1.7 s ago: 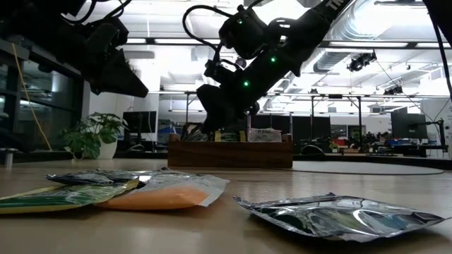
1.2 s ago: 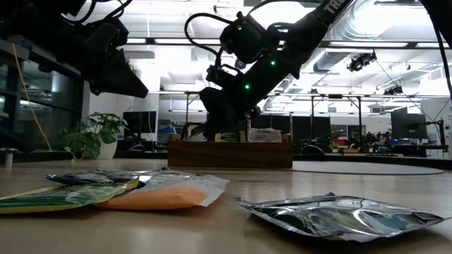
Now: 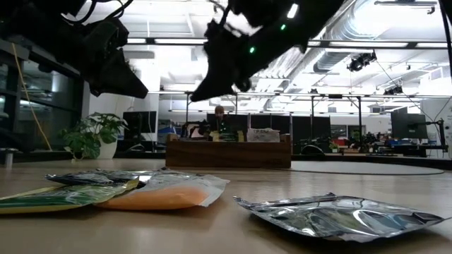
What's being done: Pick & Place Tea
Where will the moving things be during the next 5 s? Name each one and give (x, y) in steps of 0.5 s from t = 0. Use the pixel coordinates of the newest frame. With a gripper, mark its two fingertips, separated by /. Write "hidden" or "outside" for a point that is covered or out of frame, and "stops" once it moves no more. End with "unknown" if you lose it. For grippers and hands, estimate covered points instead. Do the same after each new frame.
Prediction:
black foil tea packet: (340, 217) (340, 217) (340, 217) (340, 217) (340, 217) (340, 217) (341, 216) (307, 202) (273, 189) (258, 183) (247, 179)
robot's left gripper: (146, 81)/(147, 77) (146, 83)/(147, 78) (149, 81)/(149, 73) (169, 69)/(168, 56) (216, 50)/(218, 30) (208, 37)/(210, 12) (199, 43)/(201, 17) (198, 45)/(200, 20) (183, 99)/(189, 83) (219, 134)/(228, 121) (208, 158)/(218, 146)
robot's right gripper: (192, 100)/(192, 100) (223, 118)/(223, 118) (287, 133)/(287, 133) (355, 108)/(355, 108) (388, 127)/(388, 127) (375, 158)/(375, 158) (379, 187)/(379, 187) (333, 213)/(333, 213) (300, 195)/(300, 195) (282, 194)/(282, 194) (285, 195)/(285, 195)

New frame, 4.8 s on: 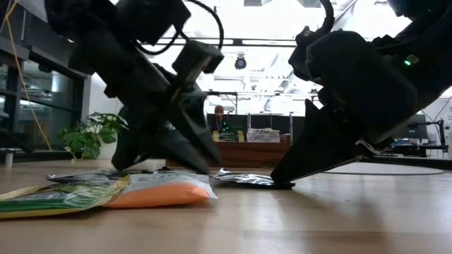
black foil tea packet: (251, 180) (242, 178) (233, 177) (237, 175) (238, 175) (230, 157) (207, 111) (199, 100) (188, 121) (188, 128) (190, 126)
robot's left gripper: (213, 152)/(223, 140) (209, 158)/(220, 147) (208, 173)/(219, 162) (230, 157)/(237, 150) (229, 157)/(229, 157) (229, 153)/(229, 153) (209, 91)/(209, 91) (203, 71)/(203, 71) (196, 103)/(196, 103) (192, 108)/(192, 108) (194, 103)/(194, 103)
robot's right gripper: (285, 196)/(285, 196) (280, 192)/(280, 192) (258, 186)/(258, 186) (254, 184)/(254, 184) (257, 184)/(257, 184) (285, 99)/(285, 99) (342, 88)/(342, 88) (353, 111)/(353, 111) (358, 136)/(358, 136) stops

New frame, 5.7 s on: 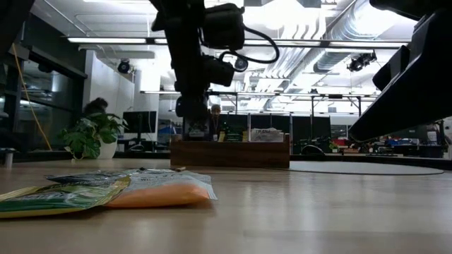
black foil tea packet: (197, 133) (198, 138) (199, 143) (200, 146) stops
robot's left gripper: (201, 107)/(201, 107) (198, 116)/(198, 116) (203, 117)/(203, 118) (203, 113)/(202, 121) (192, 96)/(193, 104) (151, 103)/(154, 107) (148, 120)/(148, 120) (146, 133)/(146, 133) (145, 137)/(145, 137) (139, 138)/(139, 138) (140, 163)/(140, 163)
robot's right gripper: (356, 136)/(356, 136) (356, 136)/(356, 136) (357, 136)/(357, 137) (360, 139)/(360, 139) (357, 140)/(357, 140) (288, 128)/(288, 128) (226, 129)/(226, 129) (226, 136)/(226, 136) (231, 138)/(231, 138) stops

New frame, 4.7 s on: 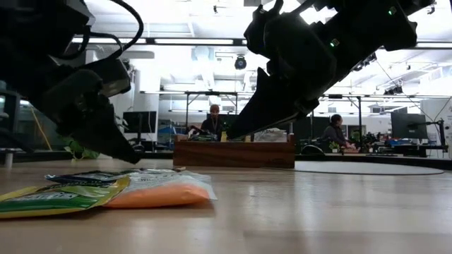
yellow-green tea packet: (157, 171) (164, 170) (168, 170) (170, 170) (173, 171) (183, 170) (185, 169) (189, 166) (190, 166) (215, 152) (244, 119)
robot's left gripper: (139, 145)/(139, 145) (138, 173)/(138, 173) (137, 175)/(137, 175) (138, 174)/(138, 174) (141, 173)/(141, 173) (152, 176)/(152, 176) (155, 173)/(155, 173) (164, 168)/(164, 168) (164, 168)/(165, 168) (175, 113)/(175, 113) (178, 108)/(178, 108)
robot's right gripper: (230, 136)/(230, 136) (226, 135)/(227, 136) (204, 128)/(219, 147) (205, 131)/(225, 155) (192, 153)/(213, 179) (190, 158)/(212, 186) (194, 164)/(217, 192) (185, 159)/(198, 174) (193, 167)/(193, 168) (220, 179)/(220, 179) (252, 118)/(252, 118)

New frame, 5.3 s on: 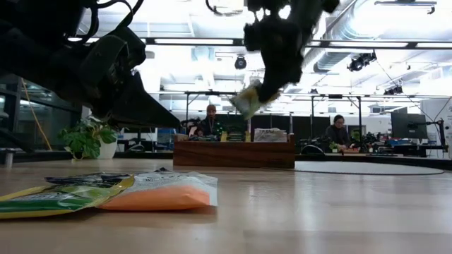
yellow-green tea packet: (253, 99) (243, 79) (238, 103) (235, 119) (237, 129) (237, 129) (239, 129) (239, 131) (235, 142) stops
robot's left gripper: (178, 108)/(178, 108) (178, 109)/(178, 109) (177, 110)/(177, 110) (174, 117)/(174, 117) (174, 117)/(174, 117) (173, 120)/(173, 120) (173, 120)/(173, 120) stops
robot's right gripper: (261, 102)/(261, 102) (249, 72)/(249, 72) (246, 107)/(246, 107) (245, 118)/(245, 118) (247, 128)/(247, 128) (247, 128)/(247, 128) (249, 128)/(249, 128) (249, 128)/(248, 128) (248, 127)/(246, 125) (251, 126)/(249, 123) (247, 101)/(247, 100)

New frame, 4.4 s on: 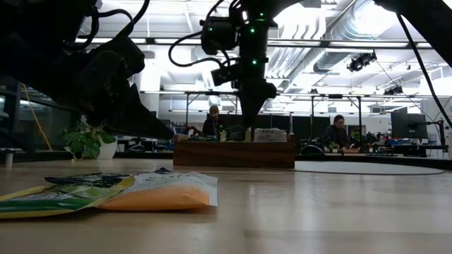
orange and white tea packet: (162, 191) (162, 191) (162, 191) (162, 191) (162, 191) (161, 190) (163, 186) (164, 185) (164, 186) (165, 179) (165, 177)
robot's left gripper: (172, 121)/(172, 121) (171, 123)/(171, 123) (171, 117)/(171, 117) (149, 50)/(149, 50) (166, 93)/(166, 93) (188, 162)/(188, 162) (174, 197)/(174, 197) (170, 203)/(170, 203) (169, 204)/(169, 204) (170, 203)/(170, 203) (170, 199)/(170, 199)
robot's right gripper: (250, 126)/(248, 123) (251, 109)/(249, 106) (241, 85)/(240, 89) (259, 93)/(254, 97) (244, 125)/(241, 130) (243, 147)/(241, 151) (210, 135)/(214, 144) (204, 157)/(207, 163) (193, 164)/(196, 172) (186, 165)/(188, 175) (186, 171)/(186, 172)

